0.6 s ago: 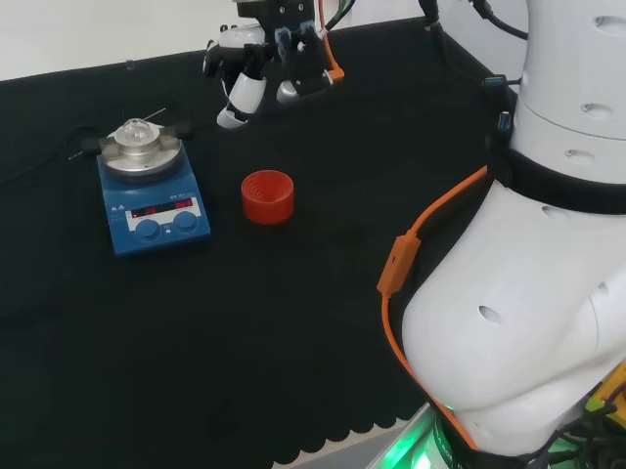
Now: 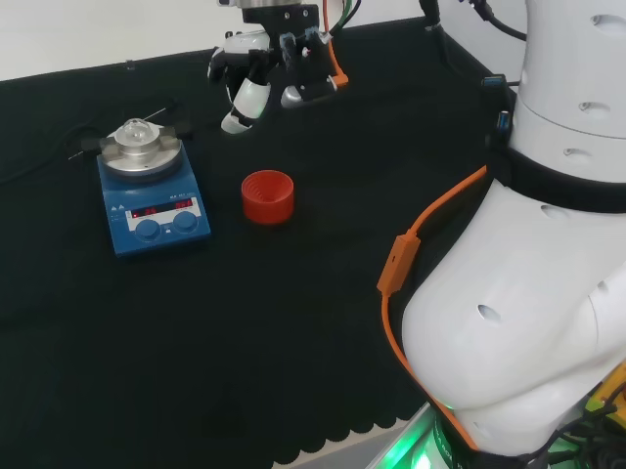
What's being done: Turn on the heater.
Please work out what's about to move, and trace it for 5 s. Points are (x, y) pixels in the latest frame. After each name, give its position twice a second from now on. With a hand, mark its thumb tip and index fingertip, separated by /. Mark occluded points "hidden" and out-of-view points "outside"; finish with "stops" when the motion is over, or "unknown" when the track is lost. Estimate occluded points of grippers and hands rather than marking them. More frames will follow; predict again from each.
black and white robot hand: (290, 99)/(232, 125) (276, 107)/(238, 132) (264, 115)/(242, 139) (255, 125)/(233, 150) (250, 137)/(227, 161) (244, 145)/(221, 166) (250, 123)/(227, 147) (238, 118)/(211, 140) (216, 176)/(192, 198) (239, 170)/(211, 191) (263, 149)/(236, 168)

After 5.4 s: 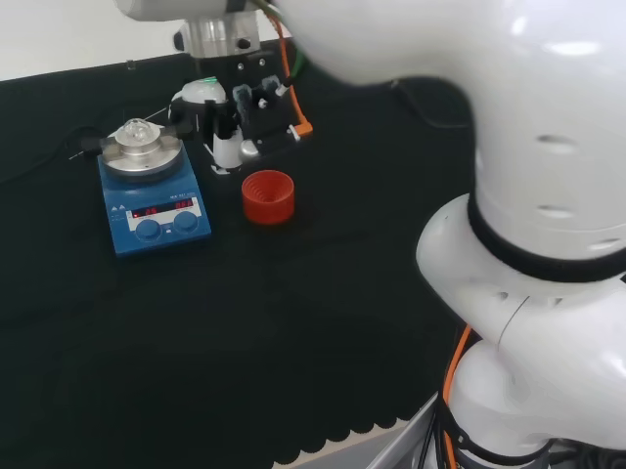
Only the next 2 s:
black and white robot hand: (248, 150)/(224, 170) (225, 147)/(205, 170) (208, 152)/(191, 176) (204, 160)/(187, 184) (201, 173)/(183, 197)

